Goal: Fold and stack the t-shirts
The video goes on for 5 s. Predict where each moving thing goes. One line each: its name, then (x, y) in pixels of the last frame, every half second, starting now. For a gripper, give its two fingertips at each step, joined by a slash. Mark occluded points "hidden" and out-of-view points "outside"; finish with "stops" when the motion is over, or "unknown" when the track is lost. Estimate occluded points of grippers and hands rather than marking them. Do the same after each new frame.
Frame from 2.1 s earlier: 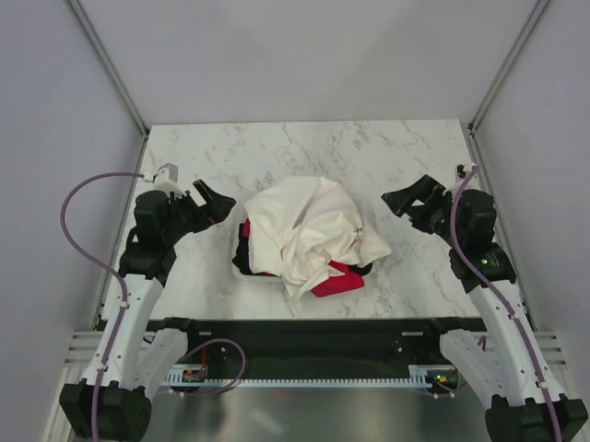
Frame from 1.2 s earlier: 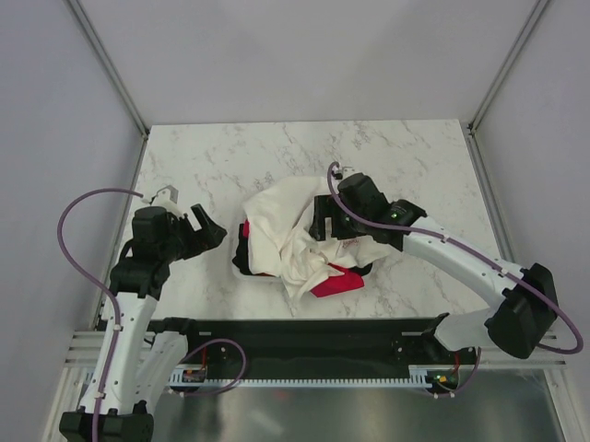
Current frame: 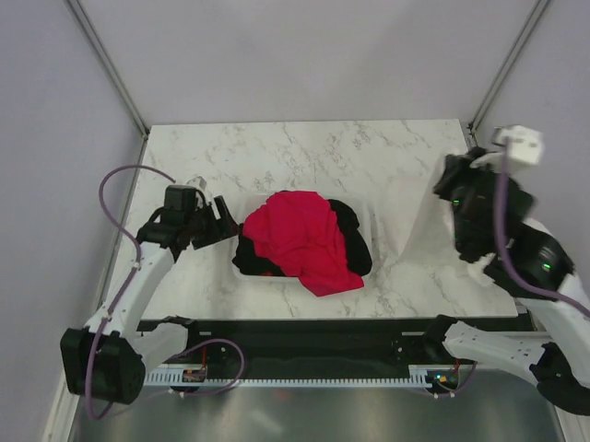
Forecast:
white t-shirt with red print: (433, 226) (408, 252) (396, 257) (393, 259) (390, 258) (389, 258) (389, 256) (389, 256) (363, 232) (331, 209) (334, 241)
white laundry basket: (302, 238) (290, 219) (225, 183) (174, 155) (168, 148) stops
red t-shirt: (303, 239) (290, 221) (227, 180) (178, 148) (175, 140) stops
black t-shirt: (303, 240) (292, 222) (229, 184) (180, 157) (175, 150) stops
robot's left gripper: (219, 238)/(241, 230) (245, 221)/(246, 221) (163, 210)/(164, 207) (155, 192)/(154, 189) (158, 204)/(155, 175) (254, 238)/(274, 224) (323, 284)/(348, 285) (353, 283)/(353, 283) (317, 255)/(317, 255) (254, 176)/(254, 176) (265, 235)/(265, 235)
robot's right gripper: (451, 154)/(451, 154) (398, 209)/(398, 209) (393, 217)/(393, 217) (382, 232)/(382, 232) (381, 236)/(381, 236) (391, 222)/(428, 230) (391, 246)/(424, 257) (388, 249)/(416, 259) (386, 237)/(386, 237) (400, 158)/(400, 158) (379, 223)/(408, 229)

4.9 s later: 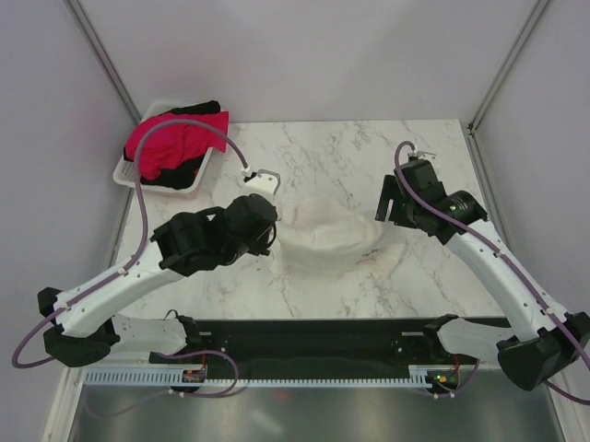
white t-shirt with red print: (334, 239) (333, 249) (329, 250) (328, 245) (329, 245) stops
robot's left gripper: (267, 232)/(267, 232) (322, 241)/(322, 241) (354, 222)/(354, 222) (342, 210)/(342, 210) (336, 213)/(336, 213) (295, 209)/(317, 202) (277, 209)/(297, 206) (281, 207)/(281, 207) (270, 183)/(295, 183) (270, 215)/(286, 218) (264, 217)/(273, 219)
robot's right gripper: (380, 212)/(410, 218) (367, 230)/(392, 232) (361, 253)/(382, 250) (345, 251)/(366, 247) (346, 239)/(349, 238) (380, 239)/(380, 239) (392, 254)/(392, 254) (392, 253)/(392, 253) (399, 241)/(399, 241) (398, 253)/(398, 253) (397, 257)/(397, 257)

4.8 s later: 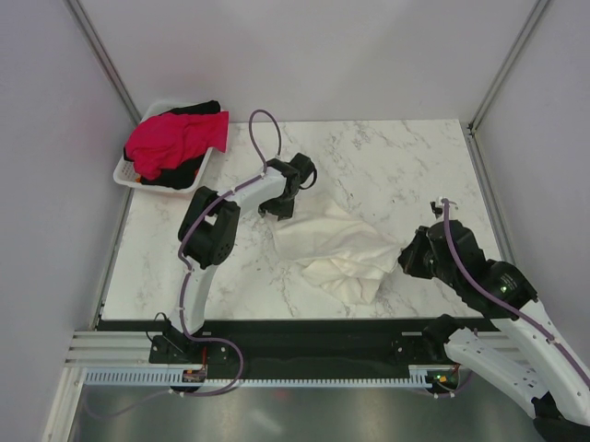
white t-shirt with red print: (335, 247) (333, 247) (324, 230) (345, 225) (361, 248) (336, 255) (321, 262) (318, 265) (326, 239) (330, 213) (330, 208)
robot's left gripper: (263, 216)/(278, 218) (263, 220)/(263, 220) (239, 175)/(239, 175) (176, 149)/(176, 149) (119, 153)/(119, 153) (218, 128)/(218, 128) (204, 190)/(230, 182) (211, 231)/(235, 223) (230, 215)/(252, 208) (242, 180)/(263, 171) (215, 206)/(235, 196)
robot's right gripper: (398, 256)/(398, 256) (397, 257)/(397, 257) (411, 222)/(411, 222) (493, 180)/(493, 180) outside (454, 105)/(454, 105) (384, 173)/(415, 174) (378, 211)/(405, 220) (381, 186)/(406, 194) (377, 144)/(400, 155) (394, 161)/(423, 174)

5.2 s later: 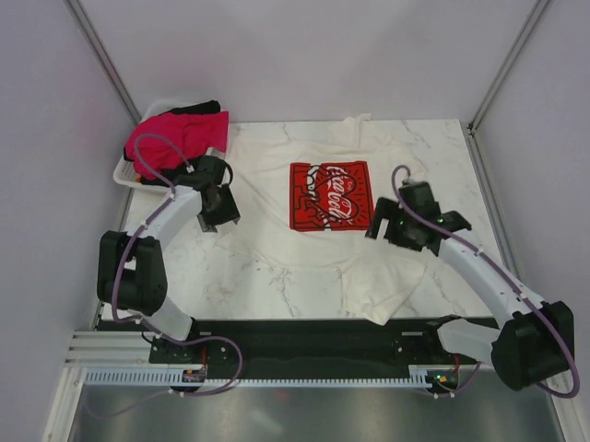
white t-shirt with red print: (330, 208) (330, 208) (330, 208) (330, 208) (329, 209) (328, 210) (324, 210) (324, 195) (323, 191) stops
robot's left gripper: (218, 229)/(235, 222) (229, 239)/(244, 234) (233, 242)/(240, 240) (228, 246)/(228, 246) (227, 263)/(227, 263) (228, 259)/(228, 259) (222, 257)/(222, 257) (217, 224)/(217, 224) (216, 206)/(216, 206) (203, 218)/(225, 210) (205, 246)/(226, 234)
robot's right gripper: (367, 234)/(396, 243) (360, 273)/(389, 279) (367, 283)/(396, 288) (368, 286)/(398, 292) (364, 302)/(394, 309) (379, 308)/(379, 308) (390, 281)/(390, 281) (390, 197)/(390, 197) (385, 155)/(385, 155) (390, 191)/(420, 196) (411, 219)/(432, 234)

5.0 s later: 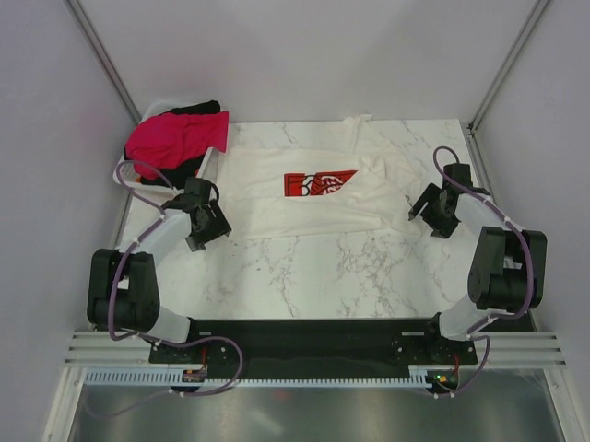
white t-shirt with red print: (322, 190) (322, 190) (328, 186) (324, 208) (323, 217) (323, 217) (323, 217) (323, 217) (323, 216) (320, 223) (319, 224)
robot's left gripper: (205, 246)/(226, 234) (215, 240)/(217, 239) (215, 227)/(215, 227) (210, 257)/(210, 257) (194, 246)/(215, 231) (192, 246)/(213, 235) (188, 245)/(206, 234) (187, 245)/(205, 235) (189, 245)/(207, 235) (210, 192)/(226, 184) (227, 168)/(241, 163)
robot's right gripper: (411, 219)/(432, 234) (415, 225)/(415, 225) (442, 213)/(442, 213) (435, 251)/(448, 265) (424, 213)/(448, 235) (378, 146)/(400, 160) (362, 127)/(381, 136) (360, 137)/(362, 137) (392, 116)/(392, 116) (414, 153)/(414, 153) (402, 178)/(402, 178)

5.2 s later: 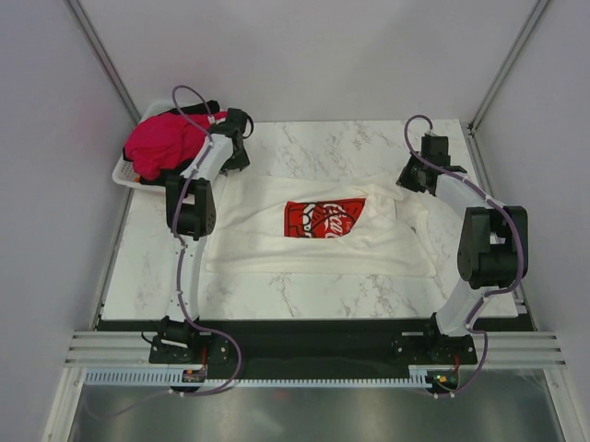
white t-shirt with red print: (319, 225) (319, 225) (318, 220) (317, 225) (317, 238) (317, 238) (314, 230) (313, 225) (312, 221) stops
robot's left gripper: (226, 174)/(239, 170) (233, 173)/(233, 173) (218, 164)/(218, 164) (206, 184)/(206, 184) (198, 226)/(203, 224) (191, 226)/(214, 214) (232, 235)/(254, 231) (271, 262)/(293, 258) (304, 284)/(326, 278) (275, 274)/(298, 268) (258, 300)/(279, 294)
robot's right gripper: (399, 183)/(399, 183) (398, 183)/(398, 183) (398, 121)/(398, 121) (402, 156)/(402, 156) (420, 225)/(422, 227) (395, 216)/(417, 232) (369, 223)/(391, 239) (334, 147)/(351, 160) (309, 137)/(323, 149) (324, 129)/(343, 141) (355, 266)/(377, 271)

